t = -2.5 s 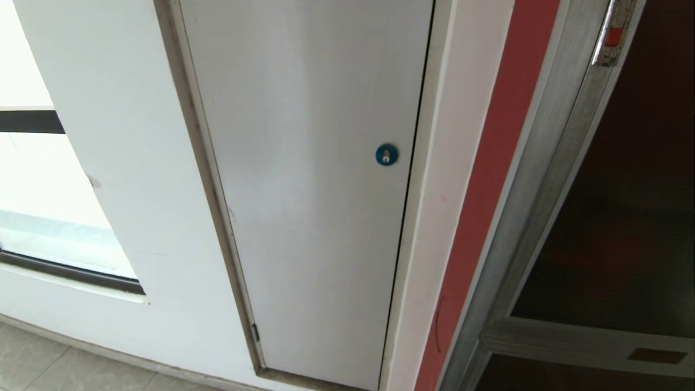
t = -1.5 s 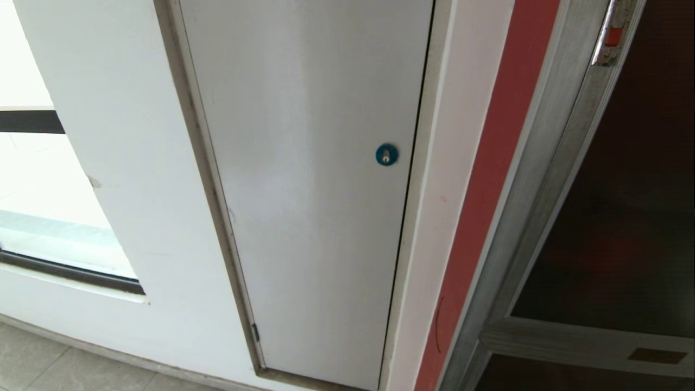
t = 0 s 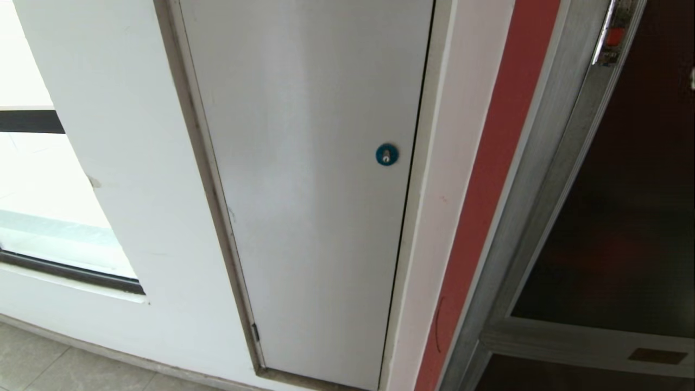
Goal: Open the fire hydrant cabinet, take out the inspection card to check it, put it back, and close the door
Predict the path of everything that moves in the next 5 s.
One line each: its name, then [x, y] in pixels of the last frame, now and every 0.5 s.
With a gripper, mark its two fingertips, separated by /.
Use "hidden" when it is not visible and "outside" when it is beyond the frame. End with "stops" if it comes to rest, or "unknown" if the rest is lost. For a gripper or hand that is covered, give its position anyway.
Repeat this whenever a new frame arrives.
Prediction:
right gripper: outside outside outside [605, 35]/[608, 29] [601, 42]/[604, 37] [607, 76]/[611, 71] [632, 78]/[635, 72] [649, 56]/[654, 48] [638, 38]/[655, 29] [611, 30]/[652, 24] [587, 23]/[631, 17]

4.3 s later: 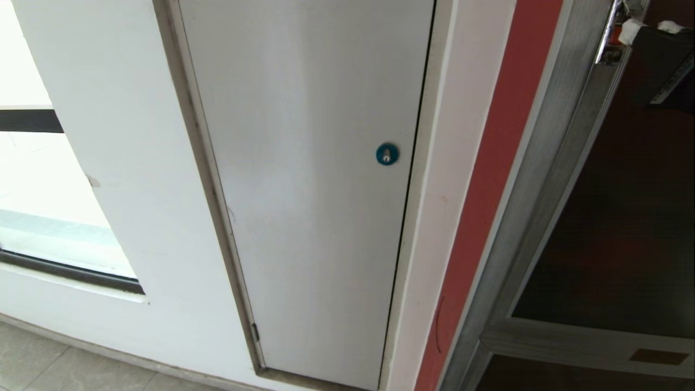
glass hydrant cabinet door: [617, 191] [617, 191] [617, 191] [617, 191] [617, 191] [617, 192] [620, 194] [622, 198] [625, 204] [628, 212] [627, 210]
right gripper: [621, 32]/[661, 26] [590, 26]/[633, 20] [585, 16]/[630, 10] [588, 13]/[630, 7] [603, 18]/[628, 7] [614, 21]/[628, 7] [621, 20]/[635, 5] [631, 18]/[645, 4] [645, 16]/[657, 4] [659, 20]/[673, 6] [663, 29]/[675, 17]

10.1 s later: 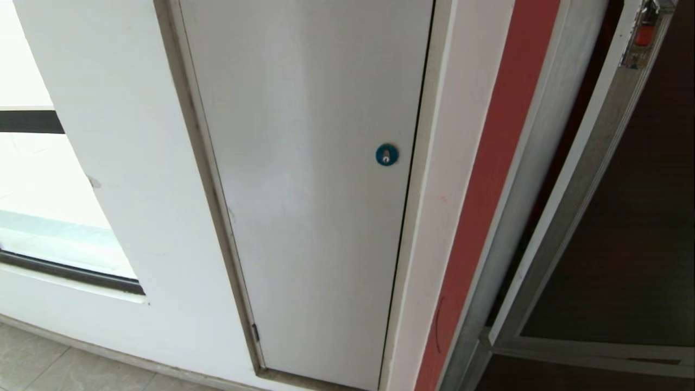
glass hydrant cabinet door: [623, 206] [623, 206] [623, 206] [623, 206] [623, 206] [623, 206] [624, 207] [625, 207] [627, 212] [633, 226] [655, 287]
left gripper: outside outside outside [384, 174]/[384, 169] [477, 191]/[477, 186] [508, 206]/[508, 202] [525, 217]/[525, 213] [537, 229]/[537, 225] [548, 239]/[548, 235] [561, 248]/[560, 244] [611, 287]/[610, 282]

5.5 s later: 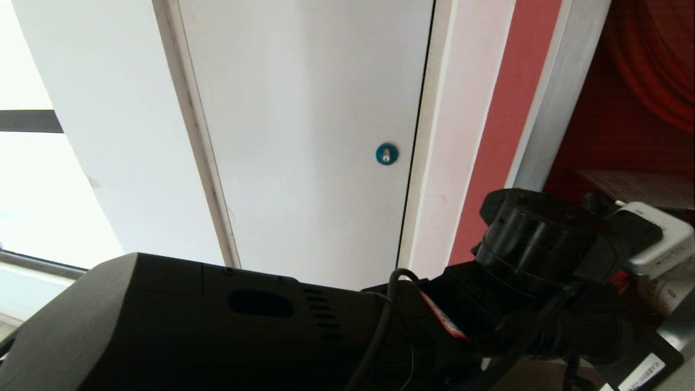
glass hydrant cabinet door: [678, 353] [693, 384] hidden hidden hidden hidden hidden hidden [691, 386] stops
left gripper: [665, 328]/[662, 323] [691, 354]/[688, 349] outside outside [584, 326]/[582, 321] [390, 266]/[389, 262] [232, 214]/[231, 211] [106, 206]/[103, 202] outside outside outside

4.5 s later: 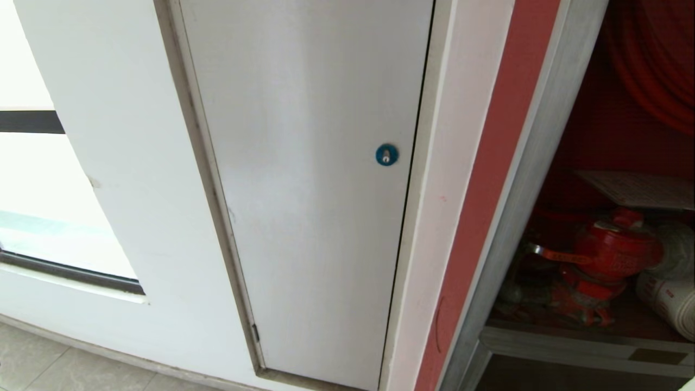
glass hydrant cabinet door: [691, 386] [691, 386] [690, 385] [687, 384] [677, 358] [647, 269] [617, 180] [600, 153] [585, 135] [579, 128] [579, 128]

